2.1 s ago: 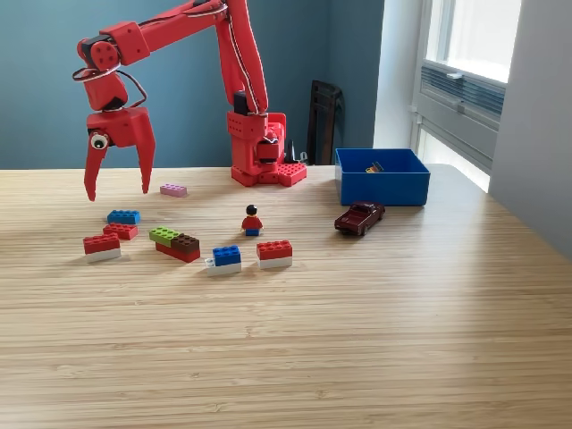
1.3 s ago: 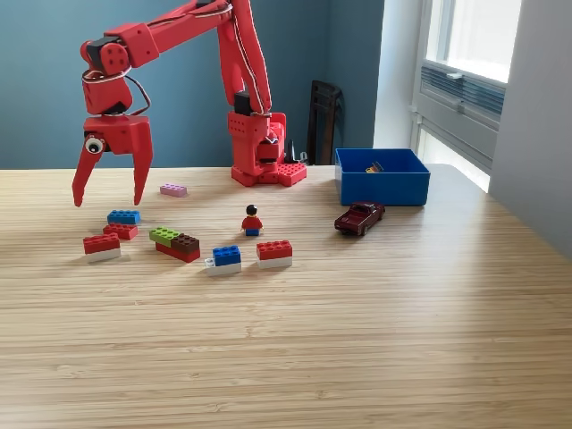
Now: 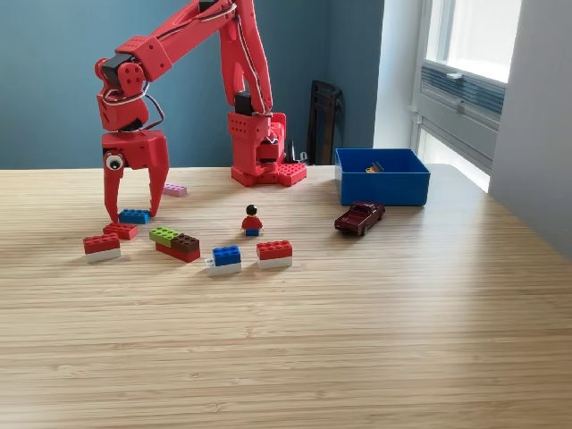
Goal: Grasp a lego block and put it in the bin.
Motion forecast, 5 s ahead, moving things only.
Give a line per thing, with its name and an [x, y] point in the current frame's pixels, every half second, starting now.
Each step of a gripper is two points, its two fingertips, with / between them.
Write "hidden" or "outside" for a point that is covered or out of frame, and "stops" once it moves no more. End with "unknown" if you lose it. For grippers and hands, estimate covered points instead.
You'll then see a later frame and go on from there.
light blue lego brick: [134, 216] [154, 214] [185, 186] [284, 163] [387, 157] [394, 163] [401, 169] [406, 174] stops
gripper: [159, 223]/[136, 227] [174, 217]/[152, 223] [186, 182]/[163, 189] [293, 167]/[286, 175] [392, 153]/[402, 162] [401, 144]/[417, 151] [401, 141]/[429, 152] [404, 144]/[417, 150] [341, 157]/[341, 157] [300, 159]/[300, 159] [295, 159]/[295, 159]

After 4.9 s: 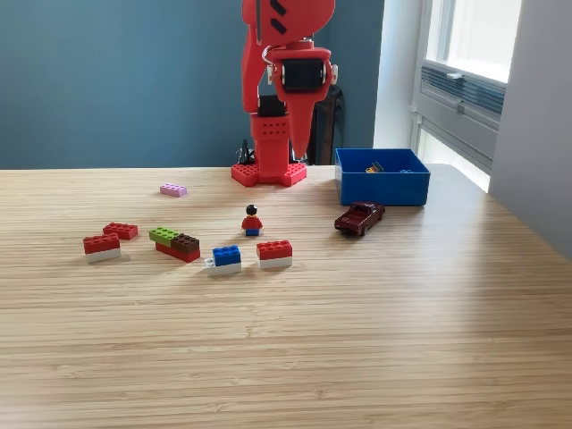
red and white lego stack: [102, 248] [102, 248] [102, 248] [102, 248] [102, 248] [102, 248] [96, 249] [90, 251] stops
gripper: [300, 159]/[300, 159] [245, 167]/[245, 167] [165, 195]/[165, 195] [135, 204]/[135, 204] [125, 213]/[125, 213] [123, 217]/[85, 219] [131, 241]/[95, 246] [118, 228]/[77, 232] [101, 217]/[59, 218] [103, 235]/[61, 239] [109, 240]/[67, 245]

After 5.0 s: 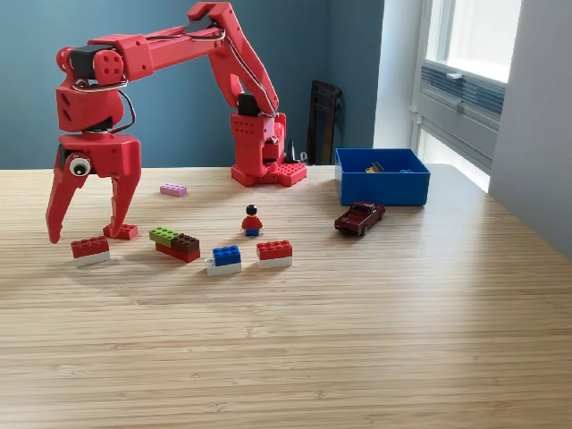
red and white lego stack: [90, 251] [90, 251] [90, 251] [90, 251] [90, 251] [90, 251] [91, 251] [94, 251] [113, 240] [195, 190] [323, 138]
gripper: [109, 240]/[67, 245] [110, 241]/[67, 245] [110, 241]/[69, 245] [113, 240]/[66, 244] [121, 250]/[68, 262] [116, 254]/[77, 262] [108, 257]/[66, 264] [107, 258]/[83, 261] [131, 252]/[108, 259] [190, 184]/[170, 188] [342, 150]/[346, 155]

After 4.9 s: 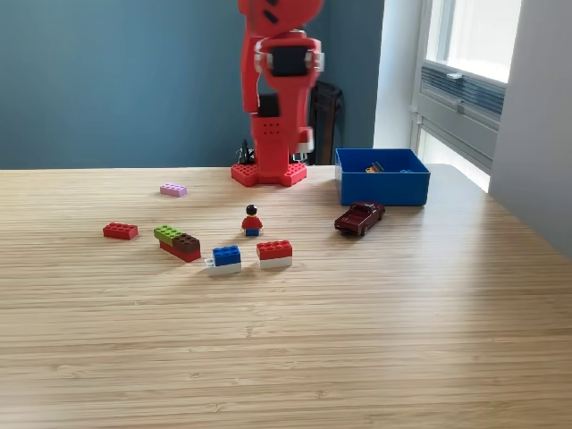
red and white lego stack: [299, 140] [392, 131] [391, 149] [389, 166] [389, 170] [389, 170] [389, 170] [389, 170] [389, 170] [389, 170] hidden
gripper: [302, 150]/[298, 154] [385, 140]/[399, 145] [380, 138]/[409, 146] [383, 142]/[393, 144] [307, 159]/[310, 159] [293, 166]/[296, 167] [283, 172]/[285, 173] [304, 184]/[318, 192] [337, 182]/[371, 190] [343, 184]/[385, 191] [338, 214]/[374, 233]

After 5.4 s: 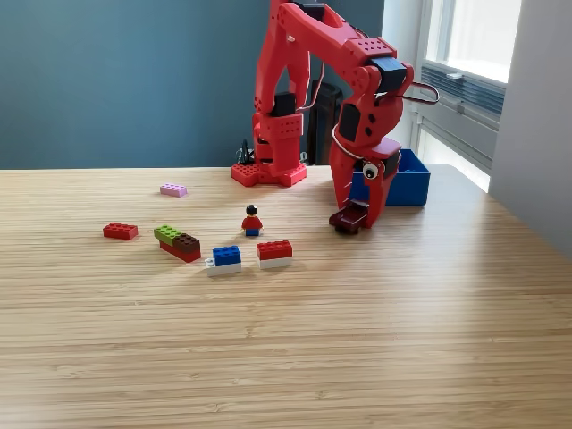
dark red toy truck: [354, 216] [369, 197] [391, 155] [395, 151] [398, 148] [396, 166] stops
gripper: [346, 218]/[360, 226] [361, 210]/[372, 218] [386, 162]/[396, 168] [395, 158]/[408, 164] [390, 152]/[402, 159] [398, 134]/[430, 143] [401, 133]/[409, 134] [321, 152]/[322, 152] [302, 165]/[303, 166] [291, 171]/[291, 172] [215, 194]/[207, 198]

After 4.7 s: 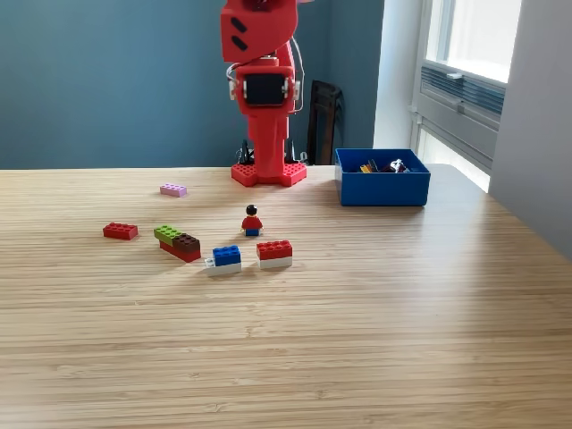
green, brown and red lego stack: [178, 243] [178, 243] [178, 243] [179, 243] [184, 241] [195, 219] [206, 196] [323, 166] [383, 145] [393, 150] [398, 162]
gripper: [266, 178]/[266, 179] [189, 197]/[176, 201] [184, 213]/[166, 218] [199, 239]/[182, 248] [190, 246]/[183, 249] [192, 244]/[186, 247] [212, 199]/[207, 202] [329, 180]/[329, 184] [386, 148]/[390, 151] [390, 141]/[396, 143] [390, 142]/[420, 153]

